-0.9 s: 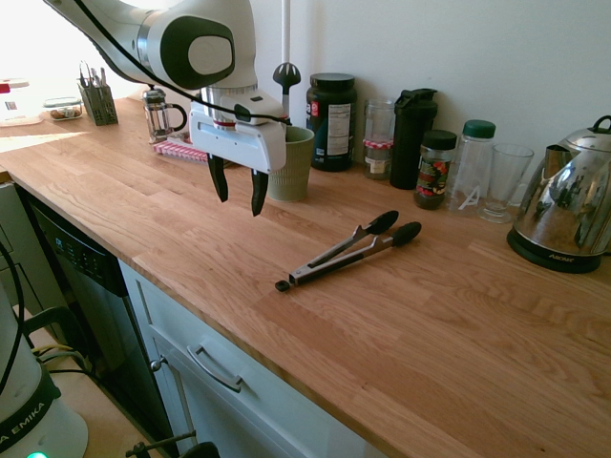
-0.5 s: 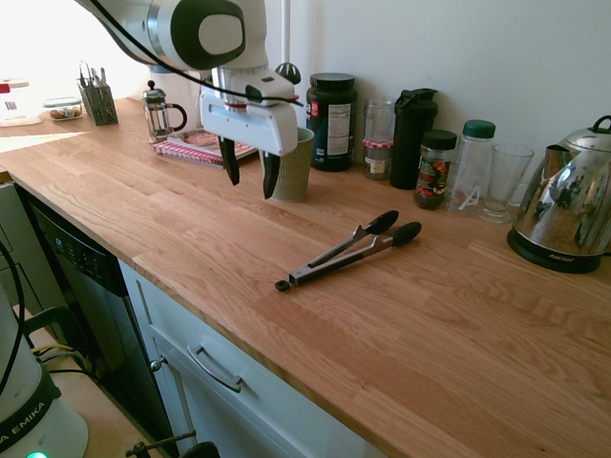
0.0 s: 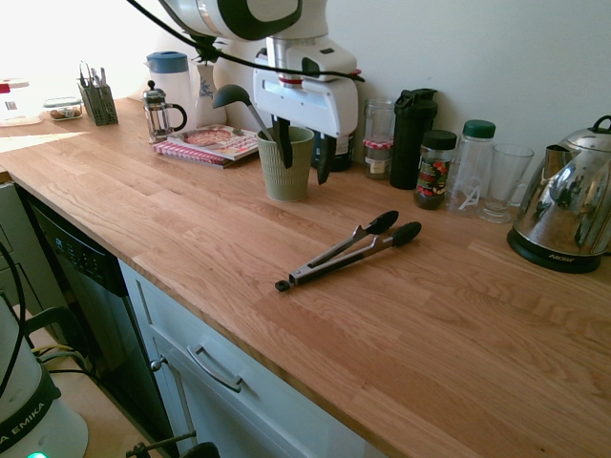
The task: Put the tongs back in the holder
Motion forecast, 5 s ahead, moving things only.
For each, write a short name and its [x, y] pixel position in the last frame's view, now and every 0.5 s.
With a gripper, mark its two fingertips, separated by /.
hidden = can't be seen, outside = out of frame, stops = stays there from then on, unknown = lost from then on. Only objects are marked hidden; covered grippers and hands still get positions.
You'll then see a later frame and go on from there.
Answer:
black and steel tongs: [352, 249] [352, 249] [352, 249] [352, 249] [352, 249] [353, 244] [360, 193] [350, 144] [329, 102] [308, 60] [300, 97]
gripper: [330, 183]/[299, 167] [362, 221]/[330, 203] [373, 225]/[342, 208] [370, 230]/[347, 217] [367, 233]/[357, 227] [363, 229]/[363, 229] [370, 157]/[370, 157] [349, 85]/[349, 85] outside [296, 32]/[296, 32] [290, 73]/[290, 73]

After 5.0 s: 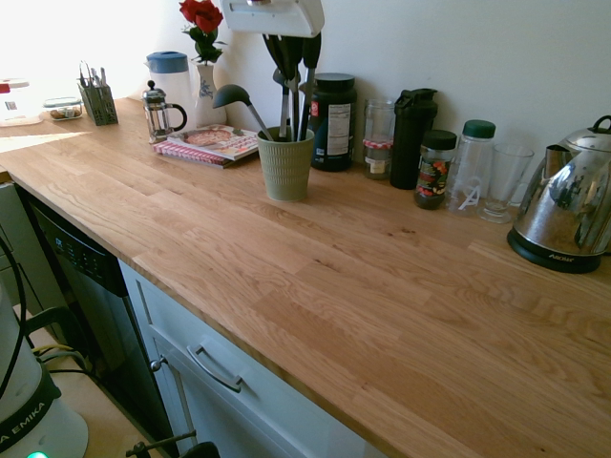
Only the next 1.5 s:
black and steel tongs: [300, 97] [298, 115] [305, 115] [299, 118]
gripper: [290, 73]/[290, 73] [290, 94]/[290, 94] [289, 57]/[283, 56] [313, 79]/[284, 72]

